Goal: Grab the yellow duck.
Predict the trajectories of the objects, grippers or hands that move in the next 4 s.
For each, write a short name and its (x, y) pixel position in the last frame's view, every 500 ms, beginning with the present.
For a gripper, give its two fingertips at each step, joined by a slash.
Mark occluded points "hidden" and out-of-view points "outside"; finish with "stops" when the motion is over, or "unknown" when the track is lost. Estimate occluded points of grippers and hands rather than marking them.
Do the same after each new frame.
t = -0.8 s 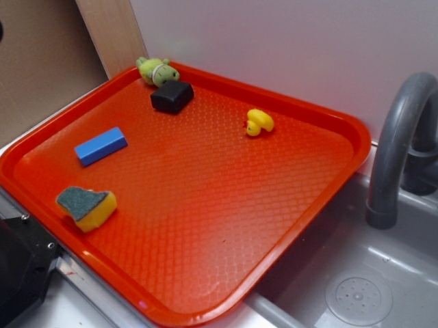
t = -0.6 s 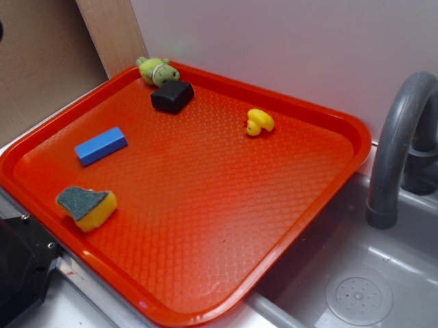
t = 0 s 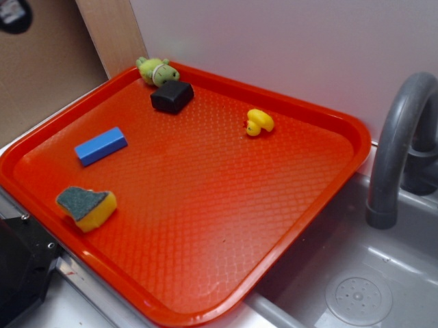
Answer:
yellow rubber duck: (259, 122) (259, 122) (259, 122) (259, 122) (259, 122) (253, 120) (246, 117) (196, 72) (146, 28)
robot's right gripper: (15, 20)/(40, 26) (97, 16)/(136, 19) (175, 42)/(215, 54) (218, 77)/(257, 96) (241, 96)/(278, 115) (255, 109)/(292, 126) (261, 107)/(287, 119) (250, 98)/(270, 109) (183, 21)/(206, 26)

